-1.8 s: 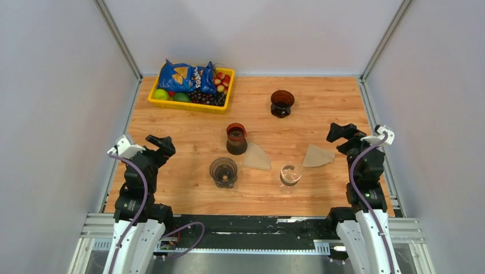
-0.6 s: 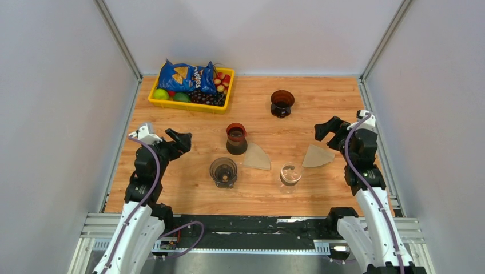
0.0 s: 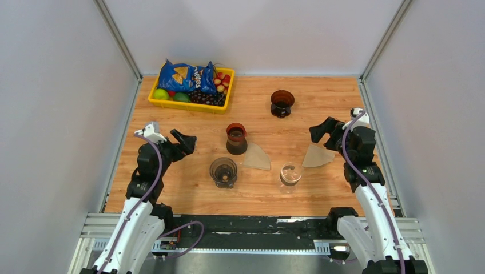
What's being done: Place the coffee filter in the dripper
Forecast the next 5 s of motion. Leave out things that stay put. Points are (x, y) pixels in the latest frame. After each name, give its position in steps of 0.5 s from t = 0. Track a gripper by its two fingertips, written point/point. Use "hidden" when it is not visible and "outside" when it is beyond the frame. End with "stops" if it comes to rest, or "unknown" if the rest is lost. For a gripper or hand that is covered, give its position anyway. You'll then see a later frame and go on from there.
clear smoky dripper: (224, 172) (224, 172) (224, 172) (224, 172) (224, 172) (223, 172) (221, 172) (221, 168) (229, 162) (257, 159) (282, 161)
robot's left gripper: (179, 144)/(195, 137) (183, 148)/(199, 142) (183, 147)/(198, 141) (186, 146)/(202, 141) (194, 157)/(208, 152) (203, 171)/(217, 168) (213, 170)/(216, 170) (209, 165)/(209, 165) (216, 155)/(216, 155) (251, 150)/(251, 150) (280, 153)/(280, 153)
robot's right gripper: (311, 128)/(330, 133) (309, 131)/(329, 136) (314, 129)/(334, 135) (304, 131)/(322, 134) (289, 133)/(307, 135) (290, 132)/(308, 135) (291, 134)/(310, 137) (294, 133)/(313, 136) (307, 129)/(328, 134) (313, 130)/(335, 137) (326, 131)/(347, 142)

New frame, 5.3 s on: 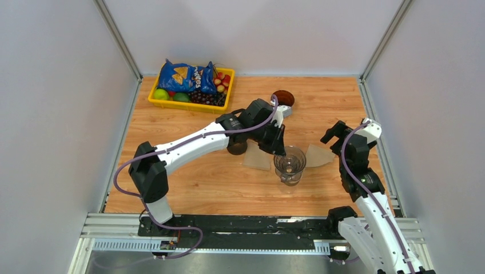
robot's left gripper: (285, 155)/(285, 156) (288, 156)/(289, 156) (292, 155)/(292, 155) (293, 158)/(294, 159) (289, 156)/(297, 161) (294, 158)/(300, 161) (296, 158)/(303, 163) (290, 143)/(307, 154) (229, 124)/(250, 129) (215, 134)/(235, 136) (214, 135)/(234, 137)
robot's right gripper: (328, 130)/(349, 142) (328, 132)/(349, 144) (329, 132)/(350, 144) (329, 132)/(350, 144) (329, 132)/(350, 145) (329, 133)/(350, 145) (329, 133)/(350, 145) (328, 133)/(349, 145) (330, 140)/(349, 154) (323, 154)/(336, 170) (320, 153)/(328, 167)

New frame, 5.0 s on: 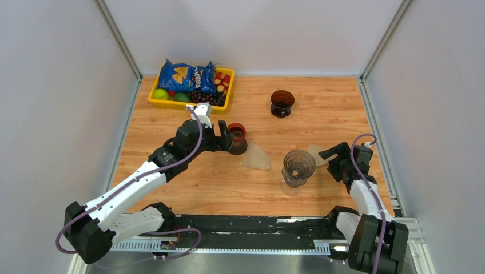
brown paper coffee filter: (317, 157) (316, 155) (318, 149) (317, 128) (296, 121) (275, 113) (262, 108) (262, 109) (261, 111) (259, 112) (257, 113)
robot's left gripper: (214, 135)/(234, 136) (213, 135)/(234, 137) (215, 137)/(235, 138) (214, 133)/(234, 136) (230, 106)/(250, 113) (246, 112)/(266, 120) (248, 110)/(266, 115) (250, 112)/(265, 116) (254, 113)/(259, 114) (255, 113)/(255, 113) (251, 117)/(251, 117)
robot's right gripper: (320, 153)/(328, 167) (321, 156)/(323, 160) (325, 152)/(325, 152) (324, 120)/(324, 120) (290, 101)/(290, 101) (266, 109)/(266, 109) (264, 107)/(264, 107) (262, 108)/(262, 108) (260, 109)/(260, 109) (259, 109)/(262, 110) (264, 103)/(280, 105)

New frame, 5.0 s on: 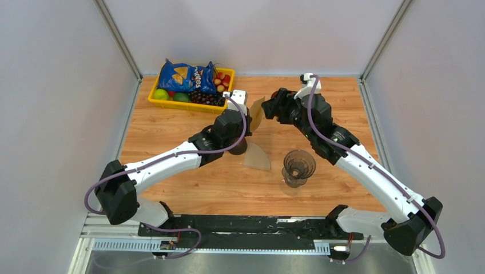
brown paper coffee filter: (257, 114) (255, 115) (253, 114) (251, 119) (254, 122) (261, 124) (277, 128) (297, 152) (297, 158) (298, 162) (302, 163)
robot's left gripper: (251, 118)/(251, 118) (250, 120)/(250, 120) (248, 119)/(248, 119) (240, 116)/(240, 116) (238, 118)/(238, 118) (239, 119)/(259, 122) (224, 115)/(245, 120) (227, 117)/(248, 121) stops
robot's right gripper: (263, 104)/(280, 106) (253, 115)/(268, 116) (255, 117)/(267, 118) (261, 116)/(265, 116) (263, 115)/(263, 115) (262, 119)/(263, 119) (280, 124)/(280, 124) (298, 150)/(298, 150) (302, 163)/(303, 163) (302, 161)/(313, 160) (302, 152)/(313, 150)

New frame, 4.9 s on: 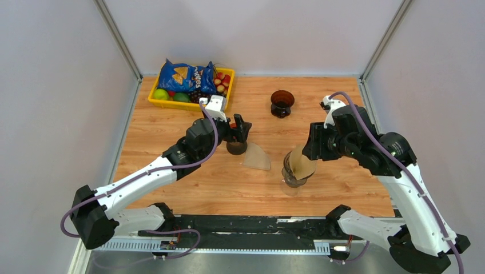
robot's right gripper: (304, 151)/(315, 150) (300, 159)/(306, 159) (299, 165)/(302, 165) (296, 168)/(300, 168) (295, 171)/(299, 171) (293, 172)/(298, 171) (293, 167)/(299, 166) (294, 165)/(300, 164) (299, 151)/(310, 149) (307, 153)/(315, 153) (301, 160)/(307, 159)

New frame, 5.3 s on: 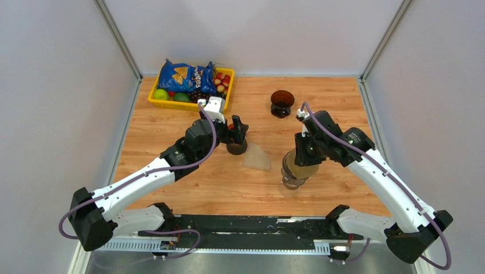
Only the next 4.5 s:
robot's left gripper: (226, 121)/(247, 125) (226, 121)/(247, 125) (226, 121)/(247, 125) (225, 121)/(246, 124) (225, 120)/(246, 124) (224, 120)/(245, 123) (224, 119)/(245, 123) (222, 119)/(243, 123) (214, 123)/(235, 125) (201, 127)/(222, 126)
robot's right gripper: (296, 162)/(300, 162) (292, 170)/(296, 169) (293, 173)/(297, 172) (292, 174)/(297, 173) (292, 174)/(297, 173) (289, 171)/(296, 170) (288, 167)/(297, 165) (283, 151)/(307, 145) (288, 118)/(316, 117) (301, 92)/(322, 97)

